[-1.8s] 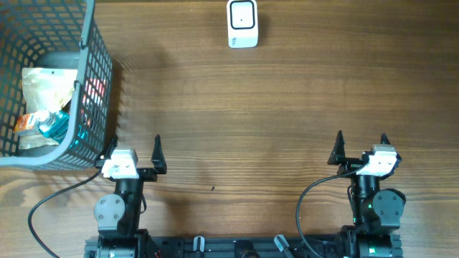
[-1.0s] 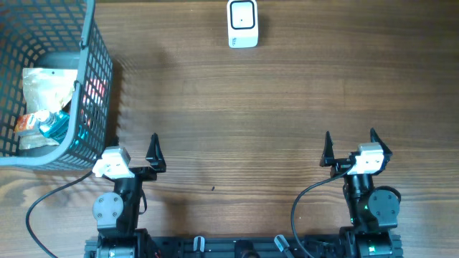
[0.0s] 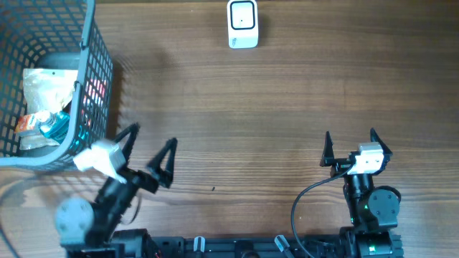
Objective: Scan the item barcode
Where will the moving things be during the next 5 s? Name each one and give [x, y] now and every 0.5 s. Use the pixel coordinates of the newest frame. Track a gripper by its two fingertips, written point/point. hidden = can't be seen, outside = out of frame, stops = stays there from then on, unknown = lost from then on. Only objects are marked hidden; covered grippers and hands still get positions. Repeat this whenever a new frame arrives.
teal mouthwash bottle: [54, 125] [54, 125] [54, 125] [55, 125] [56, 125] [56, 125] [62, 123] [69, 121] [74, 120] stops
robot's left gripper: [138, 124]/[173, 139] [73, 71]/[120, 56] outside [18, 130]/[38, 92] [26, 131]/[48, 100] [38, 133]/[69, 108] [52, 133]/[73, 115] [58, 113]/[78, 91] [52, 133]/[61, 97] [77, 128]/[76, 92] [76, 125]/[69, 98]

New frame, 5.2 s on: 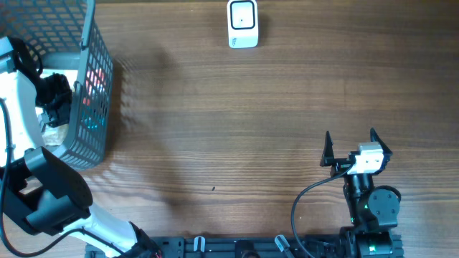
teal mouthwash bottle: [77, 116] [68, 109] [33, 81] [153, 60] [211, 92] [244, 107] stops
robot's left gripper: [79, 120]/[73, 98] [77, 115]/[75, 106] [34, 91]/[30, 79] [135, 69]/[137, 57] [220, 104]/[228, 99] [243, 102]/[251, 96] [244, 114]/[252, 108] [238, 113]/[249, 106] [236, 93]/[254, 80] [102, 69]/[126, 38] [3, 122]/[7, 75]

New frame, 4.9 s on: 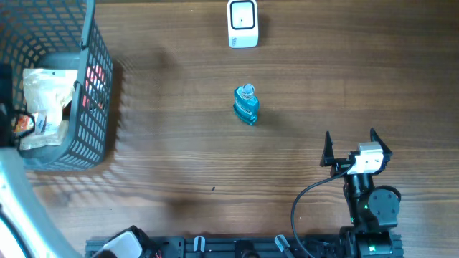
cream and brown snack pouch: [48, 108] [48, 108] [48, 108] [48, 108] [49, 108] [38, 67] [35, 29] [144, 63] [153, 78] [155, 82] [156, 82]
small orange pack: [29, 124] [29, 124] hidden hidden hidden [11, 51] [42, 108] [52, 113] stops
robot's left gripper: outside [23, 128]/[31, 91] [34, 137]/[42, 109] [53, 143]/[58, 123] [60, 138]/[62, 131] [55, 102]/[55, 101] [48, 61]/[47, 61] [96, 19]/[96, 19] [170, 47]/[174, 45] [142, 68]/[142, 68] [143, 80]/[143, 80]

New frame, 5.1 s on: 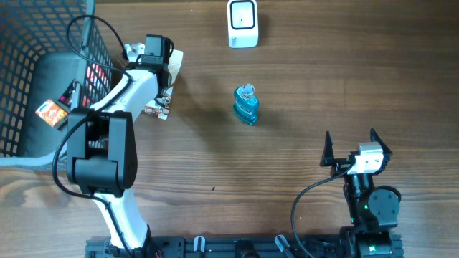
cream and brown snack pouch: [156, 82] [182, 82] [202, 87] [206, 88] stops
small orange pack: [52, 113] [52, 113] hidden [52, 113] [52, 113] [52, 113] [52, 112] [79, 92] [145, 46] [203, 65] [222, 96]
robot's left gripper: [140, 84]/[140, 84] [192, 88]/[192, 88] [139, 27]/[174, 16] outside [19, 99]/[42, 67] [34, 119]/[58, 92] [56, 115]/[65, 105] [41, 74]/[42, 74] [130, 42]/[131, 41] [209, 78]/[210, 77] [202, 88]/[231, 81]

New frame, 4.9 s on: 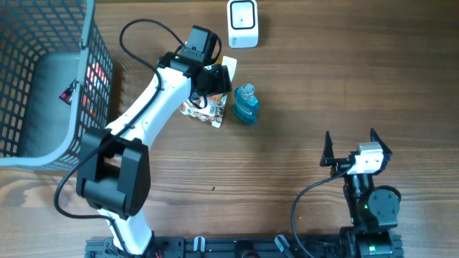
small orange pack: [221, 95] [226, 104] stops
red and white tissue pack: [94, 75] hidden hidden [94, 75] [94, 75] [94, 75] [94, 75] [93, 73] [71, 62] [127, 68] [193, 70]
robot's left gripper: [205, 89]/[228, 84] [134, 24]/[172, 6] outside/[24, 33] [60, 81]/[75, 62] [78, 76]/[91, 62] [67, 84]/[80, 67] [88, 85]/[98, 72] [94, 78]/[94, 78] [58, 65]/[58, 65] [103, 61]/[103, 61] [193, 66]/[193, 66]

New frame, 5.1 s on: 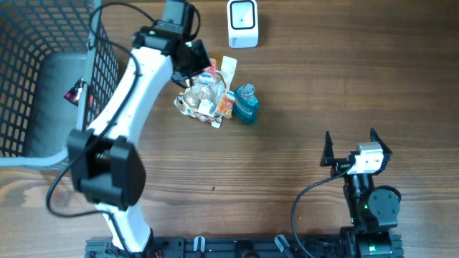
red and white tissue pack: [206, 70] [242, 73] stops
black and red packet: [82, 98] [82, 98] [82, 98] [82, 98] [82, 98] [82, 98] [82, 100] [113, 71] [152, 33] [193, 66] [209, 84]
robot's left gripper: [200, 67]/[200, 67] [212, 71]/[227, 66] [69, 37]/[93, 10] [23, 103]/[39, 67] [75, 107]/[91, 77] [95, 111]/[100, 101] [96, 110]/[96, 109] [67, 80]/[67, 80] [114, 34]/[114, 34] [201, 76]/[203, 75] [178, 69]/[208, 53]

